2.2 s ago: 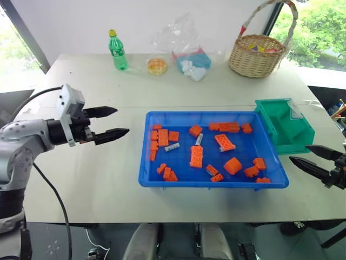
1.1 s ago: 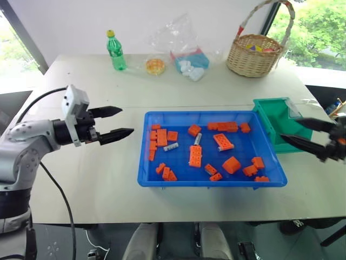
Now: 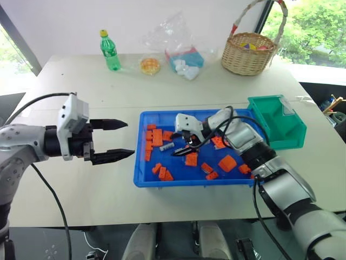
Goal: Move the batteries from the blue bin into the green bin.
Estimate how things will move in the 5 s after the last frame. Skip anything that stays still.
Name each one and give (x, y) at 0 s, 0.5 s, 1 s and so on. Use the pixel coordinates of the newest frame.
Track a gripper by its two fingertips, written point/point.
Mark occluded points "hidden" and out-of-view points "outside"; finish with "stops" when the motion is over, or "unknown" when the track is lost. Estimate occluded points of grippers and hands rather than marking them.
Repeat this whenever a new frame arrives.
gray battery: (167, 146) (167, 146) (167, 146) (167, 146) (167, 148) (209, 114) (264, 98) hidden hidden hidden hidden
left gripper: (128, 125)/(135, 152) (130, 121)/(138, 147) (132, 116)/(139, 143) (132, 120)/(139, 147) (131, 124)/(136, 152) (137, 126)/(141, 153) (146, 123)/(149, 150) (150, 120)/(153, 147) (150, 119)/(154, 146) (147, 119)/(152, 146) (144, 120)/(150, 147)
right gripper: (170, 137)/(171, 155) (166, 136)/(166, 155) (162, 136)/(164, 155) (163, 139)/(163, 158) (164, 145)/(165, 153) (206, 111)/(205, 116) (261, 96)/(258, 100) (276, 97)/(264, 107) (229, 112)/(225, 131) (191, 135)/(204, 157) (179, 144)/(197, 164)

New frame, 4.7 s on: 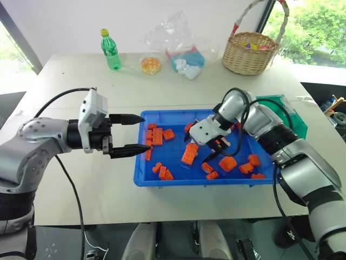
gray battery: (191, 157) (189, 157) (187, 156) (186, 155) (186, 154) (186, 154) (186, 155) (188, 157) (186, 155) (185, 154) (184, 138)
long orange brick: (190, 154) (188, 154) (186, 146) (185, 138) (171, 143) (161, 149) stops
left gripper: (145, 120)/(151, 147) (144, 120)/(150, 147) (146, 118)/(151, 145) (148, 117)/(153, 144) (148, 116)/(153, 144) (148, 118)/(153, 145) (149, 118)/(153, 145) (148, 117)/(153, 145) (149, 115)/(153, 143) (149, 113)/(154, 141) (150, 112)/(154, 140)
right gripper: (184, 141)/(202, 162) (175, 146)/(194, 165) (177, 139)/(188, 155) (179, 131)/(183, 145) (164, 126)/(163, 147) (172, 134)/(175, 159) (182, 144)/(187, 163) (184, 155)/(185, 160) (183, 154)/(184, 159) (182, 152)/(183, 158) (184, 134)/(185, 141)

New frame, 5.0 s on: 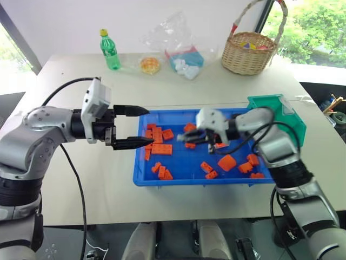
gray battery: (184, 138) (220, 136) (256, 135) hidden (270, 135) stops
gray battery: hidden hidden (192, 138) (192, 138) (191, 138) (188, 136) (229, 116) (271, 107) (272, 119) (273, 131) (273, 136)
left gripper: (150, 112)/(154, 140) (150, 115)/(155, 142) (151, 118)/(157, 144) (151, 118)/(158, 144) (151, 118)/(158, 143) (151, 117)/(159, 143) (152, 116)/(159, 142) (154, 116)/(160, 141) (155, 116)/(162, 141) stops
right gripper: (184, 134)/(185, 141) (221, 119)/(215, 126) (257, 104)/(246, 111) (236, 113)/(225, 122) (196, 128)/(188, 141) (191, 132)/(187, 141) (232, 115)/(228, 120) (266, 107)/(259, 112) (247, 115)/(238, 123) (228, 123)/(216, 134) (218, 128)/(207, 140)

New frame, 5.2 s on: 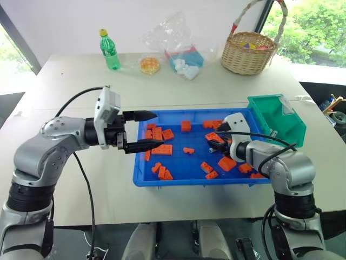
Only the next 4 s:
gray battery: (273, 136) (273, 136) hidden hidden hidden hidden (277, 137) (279, 138) (282, 138)
gray battery: (216, 148) hidden (217, 148) (218, 150) (219, 153) (239, 140) (282, 119) (285, 140) (284, 142)
long orange brick: (215, 140) hidden (205, 141) (203, 137) (201, 133) (199, 130) (201, 130) stops
large orange block: (228, 163) (228, 163) (228, 163) (228, 164) (230, 166) (232, 169) (233, 168) stops
right gripper: (216, 129)/(208, 142) (194, 135)/(184, 145) (217, 116)/(207, 133) (223, 127)/(218, 142) (224, 142)/(222, 152) (244, 138)/(243, 144) (289, 109)/(280, 116) (301, 129)/(284, 143) (309, 159)/(294, 177)

